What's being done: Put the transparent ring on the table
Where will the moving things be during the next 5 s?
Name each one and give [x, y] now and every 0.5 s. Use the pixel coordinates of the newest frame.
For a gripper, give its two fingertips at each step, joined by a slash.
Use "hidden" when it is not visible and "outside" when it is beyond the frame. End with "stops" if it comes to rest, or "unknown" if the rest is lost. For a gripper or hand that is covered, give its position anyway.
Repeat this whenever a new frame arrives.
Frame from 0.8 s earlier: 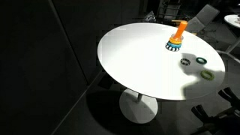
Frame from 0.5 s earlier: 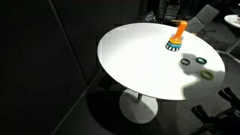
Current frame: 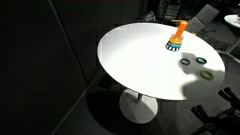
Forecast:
gripper: outside outside outside outside [225, 8]/[210, 9] [213, 21]/[198, 21] [201, 30]/[187, 30] [194, 32]/[181, 32] [189, 33]/[177, 34] [185, 36]/[173, 37] [183, 38]/[171, 39]

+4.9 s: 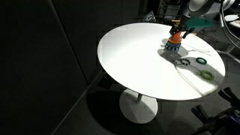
transparent ring: [177, 37] [176, 37] [179, 31] [182, 25] [185, 18] [189, 19] [194, 25] [198, 39] [202, 51] [204, 57] [204, 61]
gripper: [183, 38]/[171, 39] [182, 39]/[171, 39] [182, 38]/[171, 38] [186, 31]/[175, 31] [191, 21]/[179, 21] [196, 17]/[183, 17] [201, 27]/[188, 28] [207, 40]/[195, 43] [212, 50]/[201, 55] [212, 57]/[202, 62] [214, 58]/[202, 63]

